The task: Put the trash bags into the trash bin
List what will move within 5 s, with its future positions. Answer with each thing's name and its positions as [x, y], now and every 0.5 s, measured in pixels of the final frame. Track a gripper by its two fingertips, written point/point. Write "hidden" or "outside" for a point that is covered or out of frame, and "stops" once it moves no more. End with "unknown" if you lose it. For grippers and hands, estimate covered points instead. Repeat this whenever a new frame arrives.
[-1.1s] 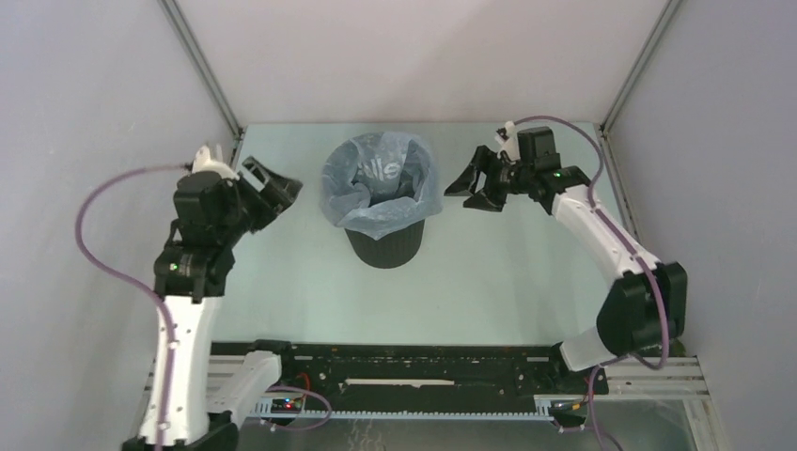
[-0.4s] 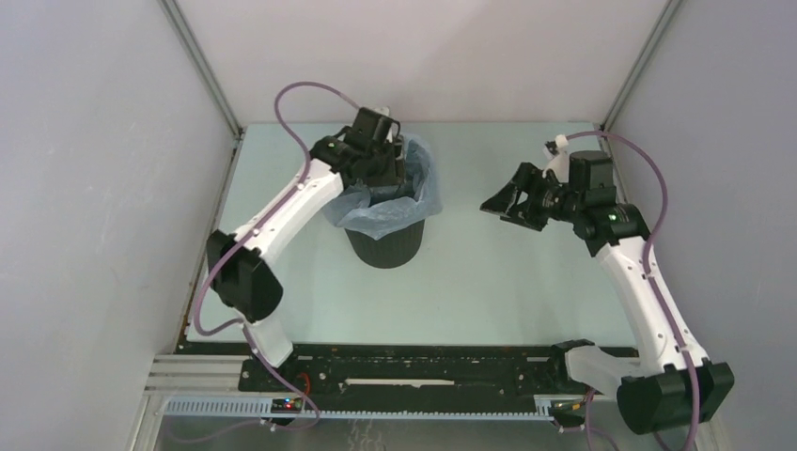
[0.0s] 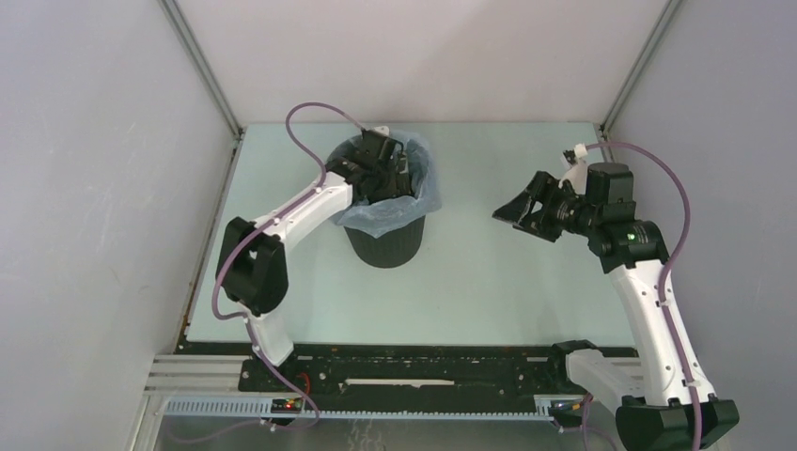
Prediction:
robot's left gripper: [377, 193]/[406, 189] [368, 186]/[401, 183] [379, 197]/[402, 195] [387, 203]/[407, 202] [383, 208]/[408, 206] [382, 189]/[413, 186] [376, 156]/[409, 151] [357, 104]/[376, 94] [374, 121]/[391, 111] [371, 119]/[389, 111] [367, 132]/[384, 125]
robot's right gripper: [496, 213]/[515, 223] [497, 218]/[516, 228] [495, 223]/[513, 232] [496, 223]/[514, 232] [496, 225]/[514, 234] [495, 225]/[513, 234] [494, 223]/[511, 232] [475, 194]/[487, 208] stops

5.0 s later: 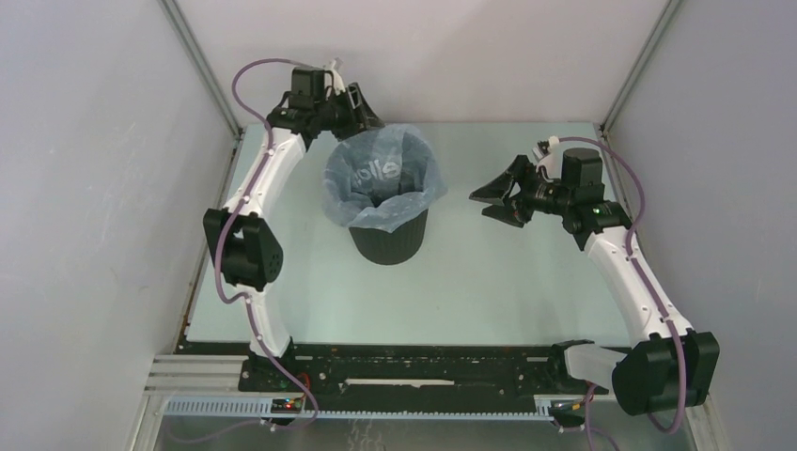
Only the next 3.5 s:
black trash bin with blue bag liner: [385, 193] [385, 193] [385, 193] [385, 193] [384, 192] [358, 180] [316, 161] [296, 152]
robot's left gripper: [368, 132]/[383, 125] [337, 112]/[366, 97] [309, 176]/[338, 163] [392, 252]/[426, 269] [449, 242]/[472, 270] [409, 215]/[431, 238] [340, 207]/[367, 222] [388, 214]/[419, 234]
robot's right gripper: [472, 195]/[483, 210] [474, 201]/[486, 215] [488, 225]/[505, 232] [505, 232]/[525, 237] [552, 241]/[576, 248] [552, 243]/[577, 250] [543, 239]/[568, 245] [547, 239]/[576, 245]

